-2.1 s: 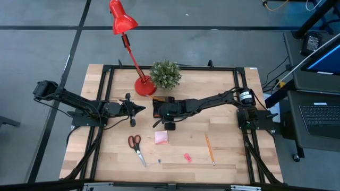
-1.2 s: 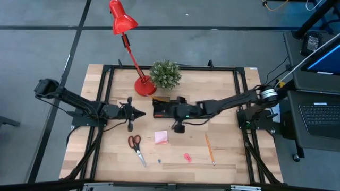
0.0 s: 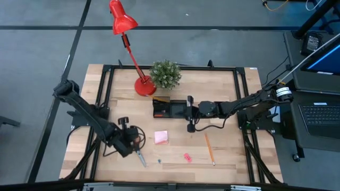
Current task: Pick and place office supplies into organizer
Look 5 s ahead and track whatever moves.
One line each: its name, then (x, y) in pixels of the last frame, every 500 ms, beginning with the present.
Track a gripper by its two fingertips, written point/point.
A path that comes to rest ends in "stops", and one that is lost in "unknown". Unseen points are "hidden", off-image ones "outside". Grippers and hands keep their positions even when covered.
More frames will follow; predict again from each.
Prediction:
red-handled scissors: (137, 149) (137, 149) (137, 149) (137, 149) (137, 149) (137, 149) (137, 149) (136, 150) (137, 145) (138, 134) (140, 124)
robot's left gripper: (133, 136)/(133, 136) (134, 137)/(134, 137) (135, 136)/(136, 140) (137, 134)/(138, 138) (137, 134)/(138, 138) (138, 136)/(139, 139) (137, 135)/(137, 139) (137, 136)/(137, 138) (137, 136)/(137, 137) (137, 125)/(137, 125) (140, 111)/(140, 112)
robot's right gripper: (175, 115)/(175, 115) (175, 117)/(175, 117) (176, 121)/(176, 121) stops

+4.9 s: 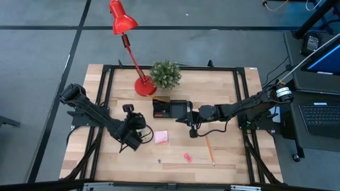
red-handled scissors: (140, 126) (143, 114) (147, 99) (148, 95) (150, 95) (152, 96) (154, 97) (155, 98) (155, 99) (156, 101) (155, 102)
robot's left gripper: (140, 113)/(140, 114) (144, 104)/(144, 104) (145, 91)/(145, 91) (144, 83)/(144, 83) (146, 83)/(146, 83) (150, 85)/(151, 85) (151, 87)/(151, 87) (154, 90)/(154, 90) (154, 91)/(154, 92) (154, 92)/(155, 94) (153, 95)/(154, 97)

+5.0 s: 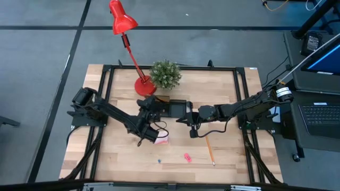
robot's left gripper: (153, 95)/(154, 97) (152, 91)/(153, 94) (155, 96)/(156, 99) (156, 97)/(156, 100) (150, 99)/(152, 103) (156, 116)/(156, 121) (155, 126)/(154, 131) (158, 136)/(157, 141) (161, 139)/(160, 144) (162, 139)/(162, 146) (163, 138)/(163, 145)
robot's right gripper: (176, 122)/(176, 121) (176, 121)/(176, 121) (176, 121)/(176, 121) (176, 121)/(176, 121) (176, 121)/(176, 121) (176, 122)/(176, 122) (184, 129)/(184, 129) stops

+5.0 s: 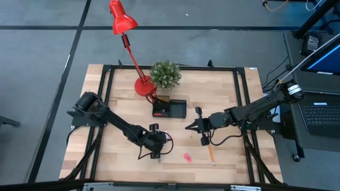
pink sticky note pad: (161, 137) (160, 136) (160, 134) (160, 133) (160, 131) (162, 131) (166, 125) (173, 119) (179, 112) (179, 107) (179, 107)
robot's left gripper: (163, 138)/(163, 145) (163, 137)/(163, 143) (162, 134)/(162, 140) (162, 134)/(162, 139) (161, 136)/(161, 136) (163, 136)/(163, 136) (167, 130)/(167, 130) (173, 125)/(173, 125) (179, 115)/(179, 115) (181, 110)/(181, 110) (181, 110)/(181, 110)
robot's right gripper: (185, 129)/(185, 129) (186, 129)/(186, 129) (186, 129)/(186, 129) (186, 129)/(186, 129) (186, 129)/(186, 129) (186, 129)/(186, 129) (186, 129)/(186, 129) (186, 128)/(186, 128) (189, 121)/(189, 121) stops

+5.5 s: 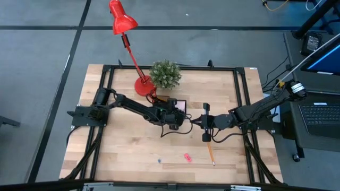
robot's left gripper: (180, 110)/(180, 110) (180, 111)/(180, 111) (180, 107)/(180, 110) (182, 109)/(182, 113) (167, 118)/(167, 118) (153, 125)/(153, 125) (149, 123)/(149, 123) stops
robot's right gripper: (190, 122)/(190, 122) (190, 122)/(190, 122) (190, 122)/(190, 122) (190, 123)/(190, 123) (193, 132)/(193, 131) (193, 134)/(193, 134) (199, 133)/(199, 133) (206, 144)/(206, 144) (206, 147)/(207, 146) (205, 148)/(210, 144) (206, 147)/(212, 143)

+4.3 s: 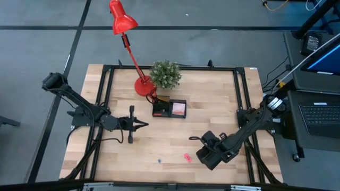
orange pencil: hidden (210, 150) (210, 150) (210, 150) (210, 150) (210, 150) (209, 150) (207, 149) (197, 144) (180, 128) (166, 116)
robot's left gripper: (149, 124)/(149, 124) (149, 124)/(149, 124) (149, 126)/(149, 126) (148, 126)/(148, 126) (148, 126)/(148, 126) (148, 126)/(148, 126) (148, 126)/(148, 126) (148, 126)/(148, 126) (148, 125)/(148, 125) (144, 122)/(144, 122) (141, 119)/(141, 119)
robot's right gripper: (205, 148)/(209, 145) (205, 147)/(211, 143) (206, 146)/(211, 143) (206, 147)/(211, 144) (206, 147)/(210, 145) (207, 146)/(209, 145) (208, 146)/(209, 145) (204, 145)/(205, 144) (194, 142)/(195, 141) (178, 128)/(178, 127) (161, 110)/(162, 109)

